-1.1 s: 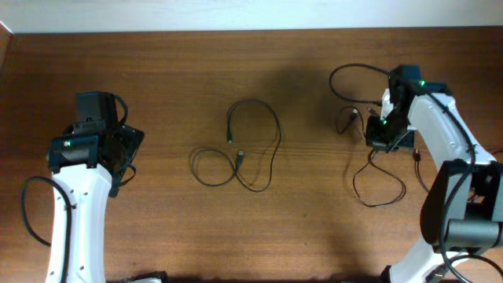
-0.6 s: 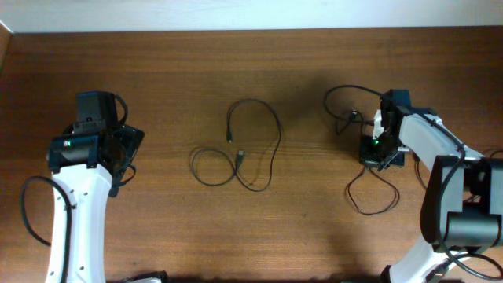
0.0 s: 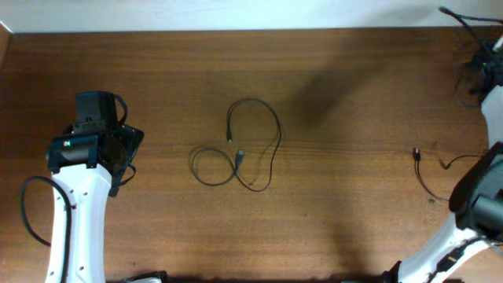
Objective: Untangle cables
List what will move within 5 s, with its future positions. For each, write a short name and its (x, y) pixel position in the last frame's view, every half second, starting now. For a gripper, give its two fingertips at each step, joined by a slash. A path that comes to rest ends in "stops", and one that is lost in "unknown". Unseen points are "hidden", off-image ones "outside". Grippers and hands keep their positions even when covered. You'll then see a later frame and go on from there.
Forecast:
thin black cable: (473, 75) (461, 88) stops
thicker black USB cable: (241, 148) (241, 148) (241, 148) (240, 148) (233, 147) (272, 124) (322, 95) (372, 67) stops
robot's left gripper: (111, 183)/(130, 144) (110, 183)/(130, 144) (137, 163)/(170, 143) (127, 196)/(178, 210) (126, 205)/(177, 218) (126, 205)/(177, 219) (126, 212)/(176, 225) stops
robot's right gripper: (498, 50)/(498, 50) (425, 66)/(461, 79) (287, 122)/(327, 117) (248, 160)/(278, 152) (226, 158)/(259, 153) (229, 168)/(246, 163) (366, 65)/(366, 65) (394, 65)/(432, 65) (408, 106)/(463, 110) (417, 193)/(478, 197) (408, 209)/(465, 213)

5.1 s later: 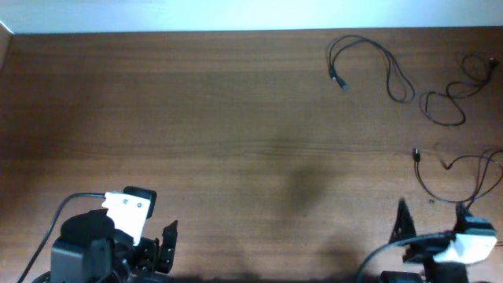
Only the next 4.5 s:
robot's left gripper: (126, 212)/(176, 225) (126, 212)/(176, 225) (126, 212)/(176, 225) (126, 212)/(176, 225) (111, 226)/(165, 234) (107, 223)/(163, 228) (153, 171)/(195, 178) stops
robot's right gripper: (403, 201)/(457, 204) (380, 167)/(425, 169) (377, 167)/(421, 170) stops

